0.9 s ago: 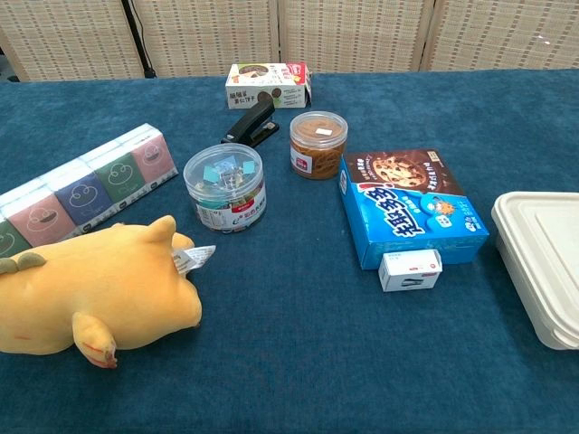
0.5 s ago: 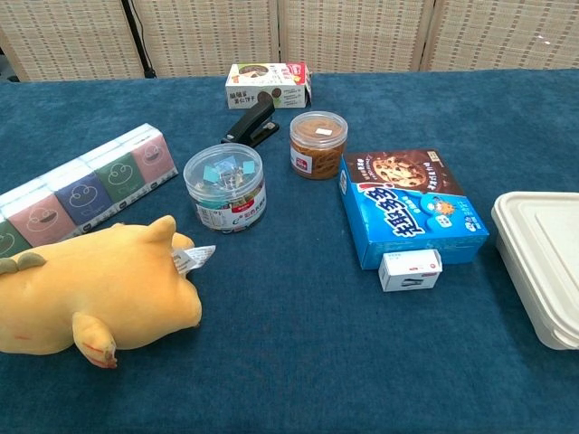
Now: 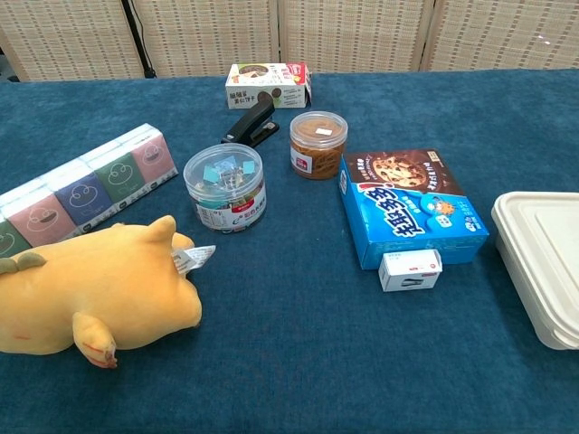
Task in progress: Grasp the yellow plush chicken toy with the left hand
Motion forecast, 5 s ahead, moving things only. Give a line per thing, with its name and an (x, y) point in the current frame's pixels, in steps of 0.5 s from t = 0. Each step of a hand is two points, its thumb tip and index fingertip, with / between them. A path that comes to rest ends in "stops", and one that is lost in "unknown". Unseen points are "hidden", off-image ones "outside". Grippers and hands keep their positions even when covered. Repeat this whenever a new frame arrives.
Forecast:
yellow plush chicken toy: (95, 291) (95, 291) (95, 291) (96, 289) (101, 288) (100, 289) (98, 290) (97, 290) (96, 292) (107, 292) (111, 285)
left robot hand: outside outside (122, 236)/(123, 155) (175, 256)/(169, 178) (225, 259)/(220, 176) (267, 251)/(261, 162) (246, 246)/(254, 150) (142, 262)/(179, 160) (149, 278)/(173, 190) (212, 275)/(228, 189) (252, 273)/(269, 178)

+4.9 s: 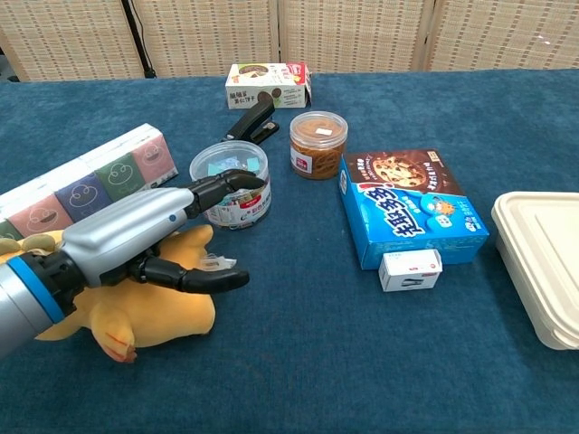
yellow plush chicken toy: (111, 287) (111, 280) (94, 290) (94, 290) (96, 290) (102, 290) (102, 287) (96, 288) (98, 289) (106, 295) (105, 293)
left robot hand: (247, 277)/(263, 183) (266, 261)/(284, 164) (166, 245)/(220, 140) (152, 280)/(198, 178) (152, 309)/(189, 208) (202, 308)/(230, 206) (226, 287)/(253, 186) (176, 266)/(218, 158) (132, 294)/(177, 193) (204, 321)/(233, 220) (258, 314)/(283, 207)

